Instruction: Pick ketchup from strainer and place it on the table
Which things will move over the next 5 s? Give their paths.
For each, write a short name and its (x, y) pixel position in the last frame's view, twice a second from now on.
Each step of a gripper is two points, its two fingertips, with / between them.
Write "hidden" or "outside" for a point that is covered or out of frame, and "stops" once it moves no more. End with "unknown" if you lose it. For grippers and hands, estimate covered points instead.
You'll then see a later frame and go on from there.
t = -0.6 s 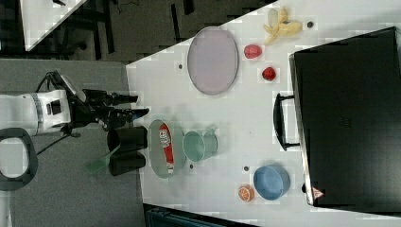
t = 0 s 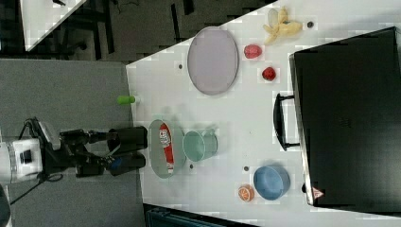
red ketchup bottle: (167, 145) (167, 145) (167, 145) (167, 146) (166, 146) (166, 146) (160, 144) (159, 135) (163, 116) (169, 98) (209, 111)
black robot gripper: (120, 135)/(130, 161) (126, 140)/(135, 156) (133, 145)/(139, 150) (142, 148)/(148, 149) (154, 149)/(160, 151) (165, 151)/(172, 152) (163, 151)/(168, 152) (163, 143)/(168, 144) (165, 125)/(171, 127) (169, 108)/(176, 112) (207, 122)/(214, 126)

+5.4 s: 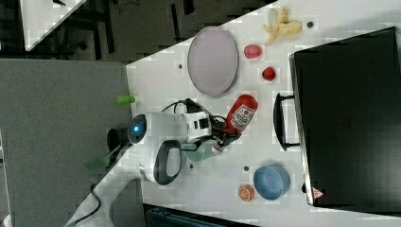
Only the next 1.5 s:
red ketchup bottle: (237, 120) (241, 123) (244, 126) (247, 128)
black robot gripper: (234, 131)/(241, 135) (202, 122)/(213, 132) (170, 112)/(184, 128) (138, 103)/(155, 125)

